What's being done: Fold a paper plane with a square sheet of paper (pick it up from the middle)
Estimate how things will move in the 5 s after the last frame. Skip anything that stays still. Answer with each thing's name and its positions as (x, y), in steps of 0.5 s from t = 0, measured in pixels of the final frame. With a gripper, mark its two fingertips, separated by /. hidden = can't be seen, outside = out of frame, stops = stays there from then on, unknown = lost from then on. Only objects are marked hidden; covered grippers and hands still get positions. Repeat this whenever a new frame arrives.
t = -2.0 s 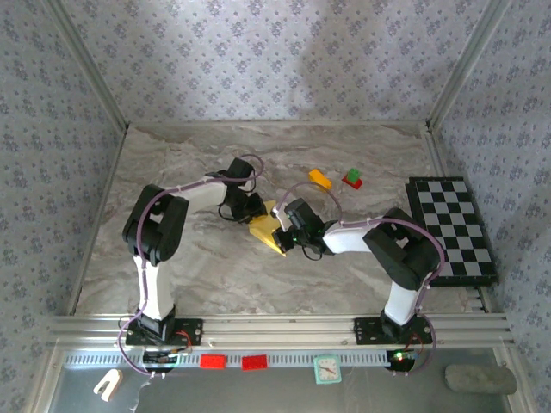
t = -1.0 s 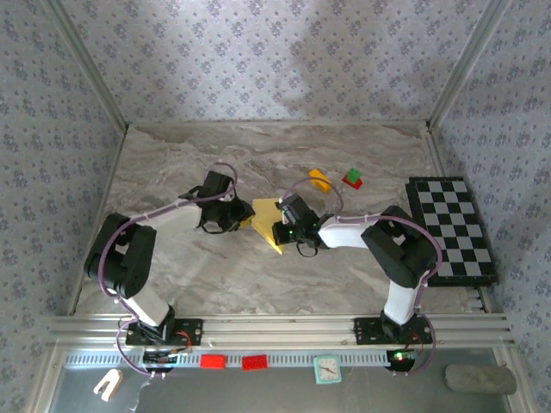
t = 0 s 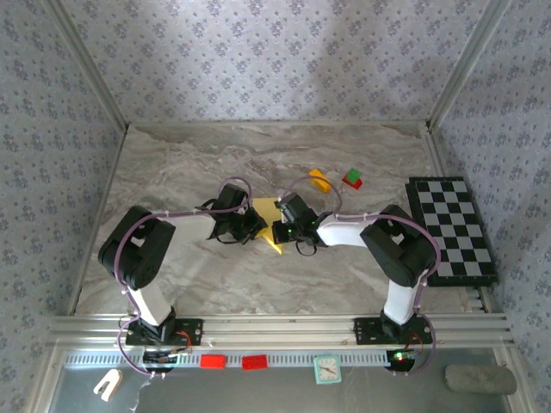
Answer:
robot's left gripper: (265, 230)/(267, 229) (264, 233)/(265, 231) (258, 219)/(260, 217) (258, 212)/(261, 210) (259, 212)/(260, 212) (260, 212)/(261, 212) (260, 212)/(261, 212) (260, 212)/(261, 212) (259, 210)/(262, 209) (262, 219)/(265, 218) (270, 226)/(272, 225)

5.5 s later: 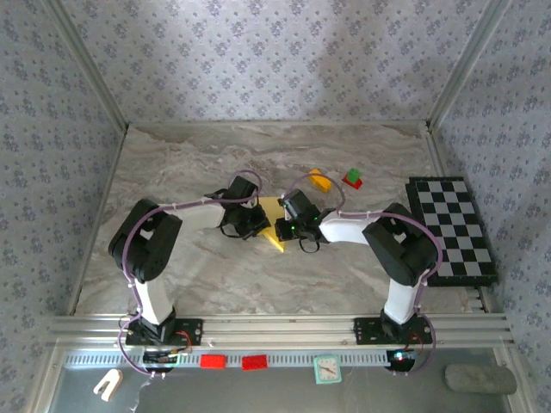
robot's right gripper: (279, 230)/(281, 229) (278, 230)/(281, 229) (278, 230)/(281, 229) (279, 230)/(280, 230) (280, 229)/(281, 229) (280, 228)/(284, 228) (279, 224)/(283, 224) (274, 240)/(275, 240) (273, 241)/(273, 241) (274, 243)/(275, 243) (286, 252)/(287, 252)

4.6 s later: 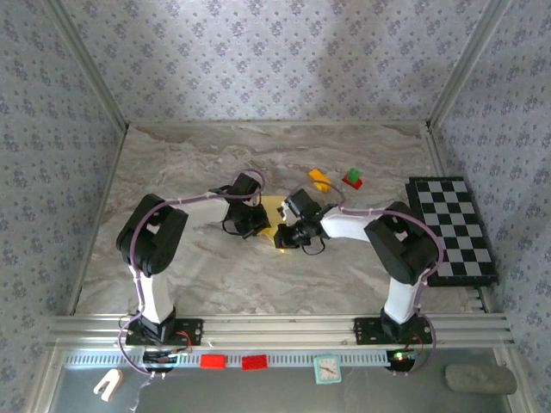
robot's left gripper: (266, 231)/(267, 230) (266, 231)/(267, 230) (267, 230)/(269, 229) (271, 230)/(273, 229) (273, 233)/(274, 232) (273, 234)/(274, 234) (266, 228)/(267, 228) (252, 216)/(253, 215) (241, 204)/(252, 197) (246, 216)/(257, 203) (250, 224)/(261, 212)
robot's right gripper: (277, 245)/(277, 245) (284, 248)/(285, 248) (278, 245)/(279, 245) (279, 245)/(279, 245) (278, 245)/(279, 245) (279, 245)/(279, 245) (280, 244)/(281, 244) (281, 243)/(283, 243) (275, 223)/(281, 224) stops

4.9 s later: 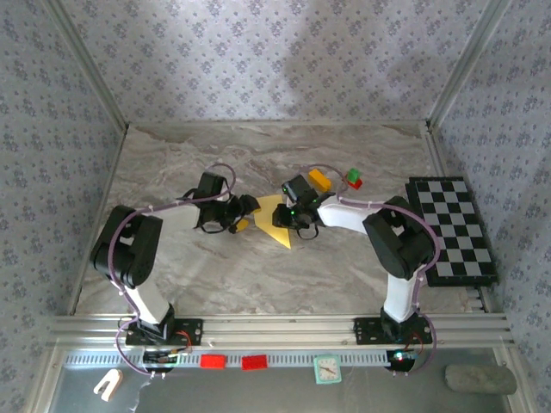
yellow folded paper: (272, 219) (272, 218) (272, 218) (274, 218) (275, 218) (276, 217) (270, 214) (265, 215) (263, 216) stops
robot's left gripper: (249, 223)/(260, 210) (255, 229)/(265, 218) (260, 228)/(269, 219) (262, 226)/(268, 221) (264, 225)/(266, 222) (264, 223)/(264, 223) (261, 213)/(261, 213) (259, 218)/(259, 218) (258, 219)/(259, 218) (248, 212)/(254, 206) (241, 230)/(246, 225)
robot's right gripper: (276, 221)/(282, 222) (278, 224)/(284, 224) (278, 223)/(284, 224) (278, 223)/(284, 224) (279, 224)/(287, 225) (279, 222)/(288, 222) (279, 226)/(294, 221) (271, 237)/(283, 228) (274, 232)/(280, 227) stops

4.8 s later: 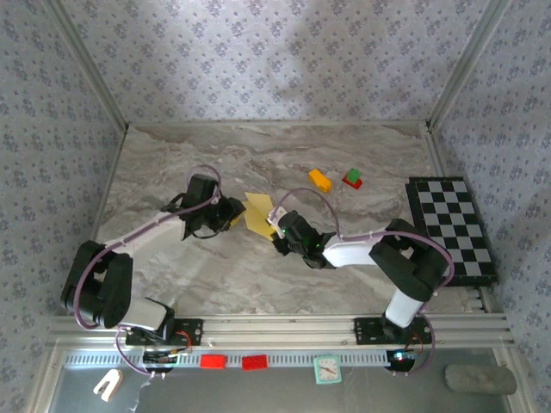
robot's left gripper: (238, 217)/(244, 211) (251, 229)/(255, 224) (256, 232)/(259, 229) (255, 233)/(259, 230) (255, 233)/(257, 230) (249, 227)/(252, 224) (252, 234)/(255, 231) stops
robot's right gripper: (275, 232)/(278, 230) (275, 236)/(277, 234) (275, 237)/(280, 233) (271, 238)/(277, 231) (273, 237)/(275, 235) (272, 239)/(274, 238) (271, 241)/(274, 239) (275, 242)/(280, 239) (279, 245)/(283, 242) stops

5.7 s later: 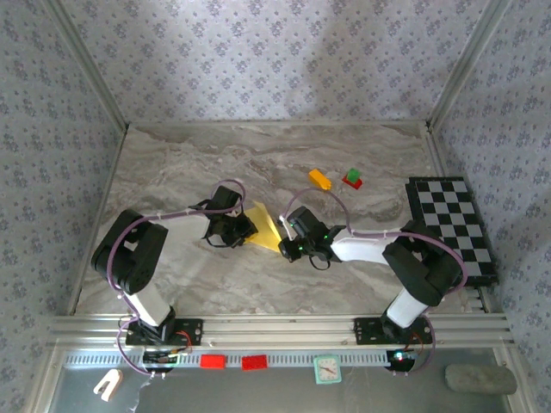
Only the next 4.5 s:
robot's left gripper: (252, 237)/(256, 235) (252, 237)/(256, 234) (252, 237)/(256, 235) (252, 237)/(256, 235) (252, 237)/(256, 234) (251, 237)/(255, 234) (250, 232)/(257, 226) (255, 233)/(265, 225) stops
robot's right gripper: (282, 248)/(285, 246) (280, 249)/(285, 246) (274, 241)/(281, 237) (272, 245)/(281, 238) (274, 245)/(281, 240) stops

